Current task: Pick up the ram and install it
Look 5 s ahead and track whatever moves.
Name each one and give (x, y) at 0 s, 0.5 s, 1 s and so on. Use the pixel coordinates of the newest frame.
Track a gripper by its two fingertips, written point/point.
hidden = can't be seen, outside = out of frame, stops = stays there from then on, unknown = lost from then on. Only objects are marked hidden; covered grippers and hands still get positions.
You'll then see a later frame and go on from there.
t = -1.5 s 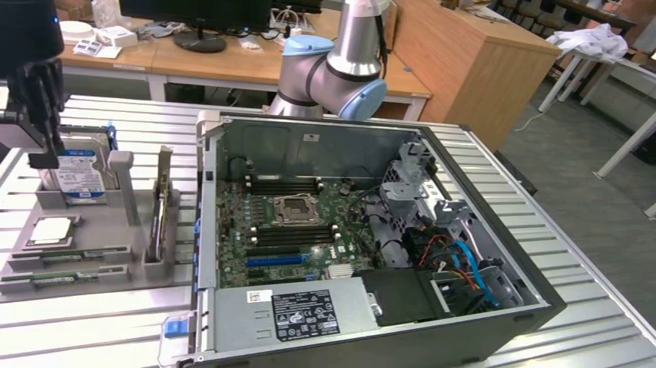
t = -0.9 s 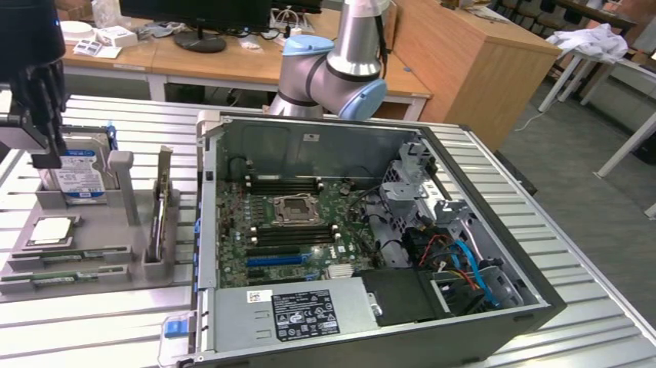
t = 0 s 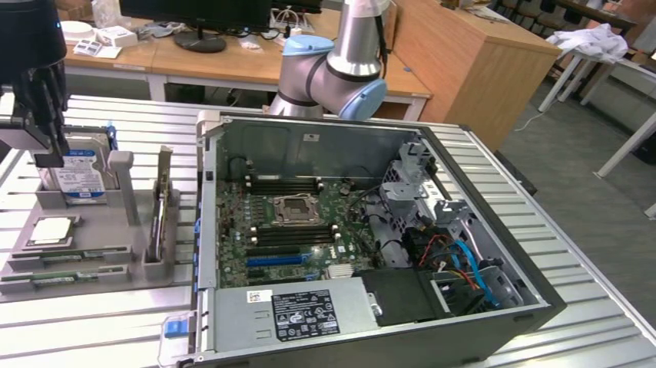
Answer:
gripper: (59, 153)/(54, 164) (60, 156)/(55, 167) (62, 161)/(57, 172) (64, 167)/(59, 178) (65, 173)/(61, 184) (66, 176)/(62, 187) (65, 176)/(61, 187) (60, 177)/(55, 188) (60, 178)/(55, 189) (62, 183)/(57, 195) (64, 189)/(59, 200)

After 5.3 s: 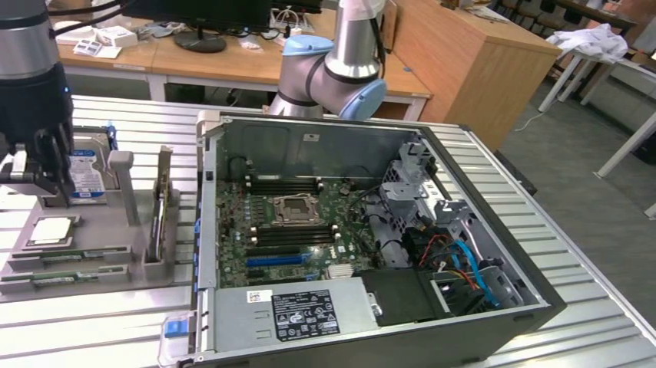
gripper: (65, 192)/(60, 203) (67, 197)/(62, 208) (68, 201)/(63, 213) (67, 202)/(63, 214) (64, 207)/(59, 219) (60, 211)/(55, 224) (60, 212)/(55, 224) (61, 214)/(56, 226) (62, 218)/(57, 231) stops

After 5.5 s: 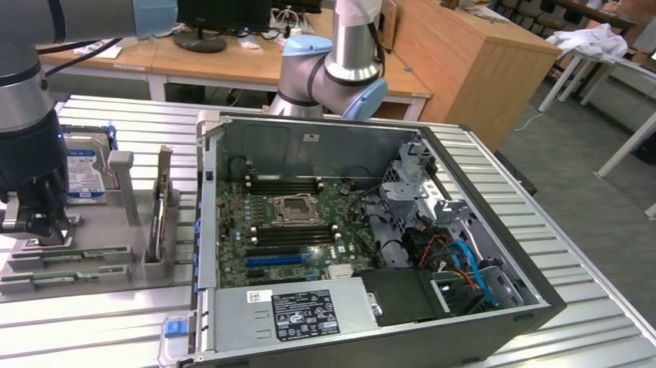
gripper: (60, 229)/(55, 242) (60, 230)/(54, 243) (60, 234)/(55, 247) (62, 240)/(57, 253) (63, 245)/(59, 258) (63, 245)/(59, 258) (62, 248)/(58, 261) (63, 250)/(58, 263) (64, 254)/(60, 268) (66, 259)/(61, 272) (67, 262)/(62, 275)

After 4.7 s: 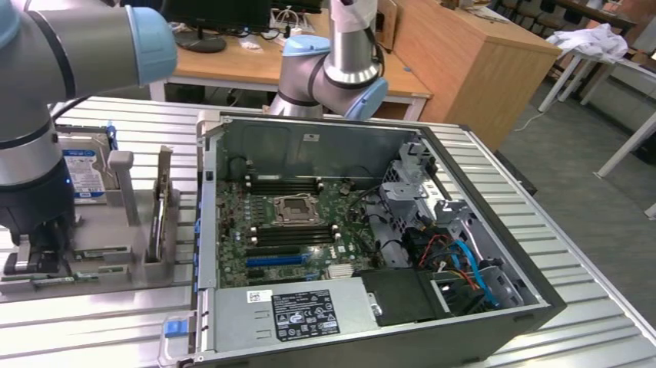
gripper: (66, 261)/(62, 274) (67, 262)/(62, 276) (67, 261)/(63, 275) (67, 261)/(63, 274) (68, 263)/(64, 276) (69, 264)/(65, 277) (70, 263)/(65, 276) (70, 264)/(66, 277) (71, 265)/(66, 278) (78, 264)/(74, 277) (83, 264)/(79, 277)

